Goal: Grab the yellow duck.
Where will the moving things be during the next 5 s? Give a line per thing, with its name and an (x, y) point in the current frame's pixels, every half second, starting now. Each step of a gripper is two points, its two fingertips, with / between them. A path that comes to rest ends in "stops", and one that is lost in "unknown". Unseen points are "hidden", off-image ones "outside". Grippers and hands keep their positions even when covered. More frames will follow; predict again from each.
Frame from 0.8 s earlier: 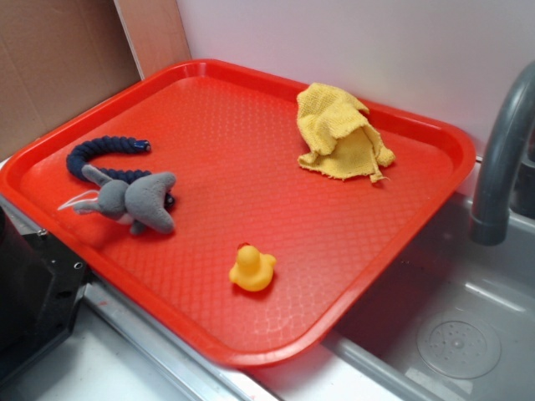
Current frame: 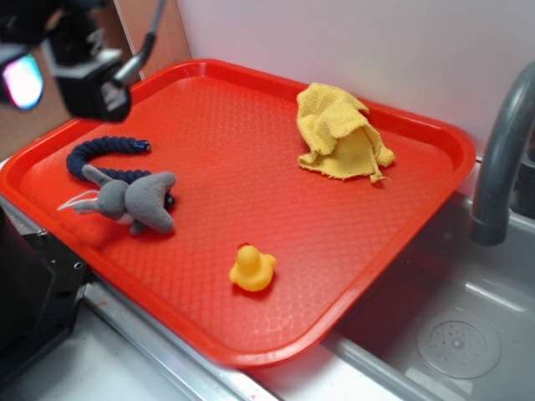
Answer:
yellow rubber duck: (252, 268) (252, 268) (252, 268) (251, 268) (248, 269) (247, 269) (247, 269) (247, 270) (237, 272) (223, 274) (223, 273)
robot's right gripper: (38, 98)/(107, 103) (119, 156)/(189, 148) (166, 198)/(237, 207) (226, 223)/(287, 237) (234, 210)/(273, 246) (228, 187)/(261, 233) (209, 205)/(237, 256) (248, 245)/(266, 303) (277, 266)/(290, 306) (253, 224)/(269, 263) (210, 217)/(236, 271)

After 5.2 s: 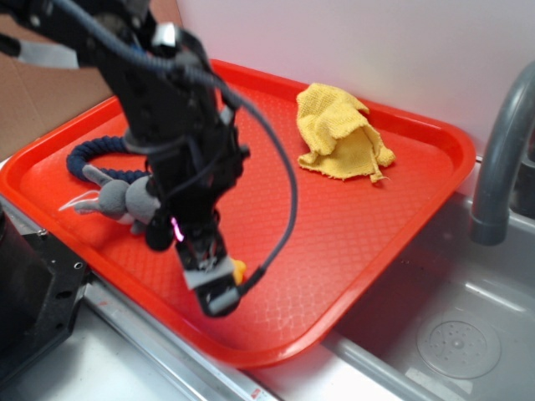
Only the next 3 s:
yellow rubber duck: (223, 272) (228, 270) hidden hidden hidden (128, 67) (144, 33)
robot's right gripper: (204, 241)/(228, 296) (195, 276)/(217, 333) (221, 269)/(242, 314) (221, 268)/(238, 304) (158, 130)/(186, 150) (123, 68)/(153, 79) (139, 39)/(169, 49)

